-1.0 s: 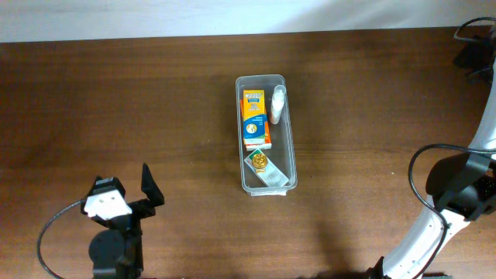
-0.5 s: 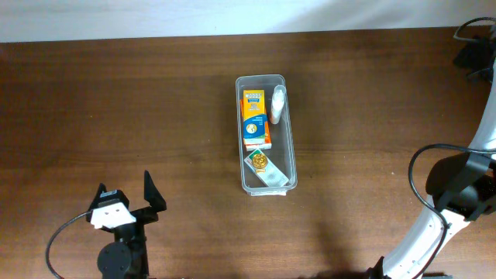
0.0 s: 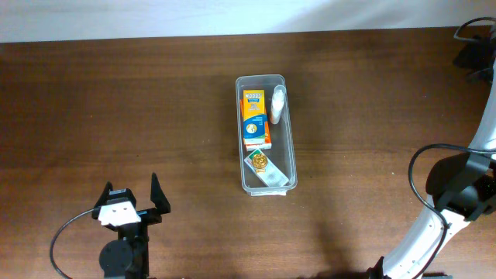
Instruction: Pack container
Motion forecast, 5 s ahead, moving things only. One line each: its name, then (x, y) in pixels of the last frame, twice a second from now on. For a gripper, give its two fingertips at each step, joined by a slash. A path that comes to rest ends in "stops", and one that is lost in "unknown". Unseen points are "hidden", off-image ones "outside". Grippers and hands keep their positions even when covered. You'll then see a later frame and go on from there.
robot's right gripper: (470, 65)/outside (470, 65)/outside (470, 65)/outside (470, 65)/outside (453, 61)/outside (491, 19)/outside (423, 82)/(474, 96) (380, 142)/(430, 144) (374, 154)/(422, 155) (359, 165)/(402, 164) (356, 169)/(398, 168)

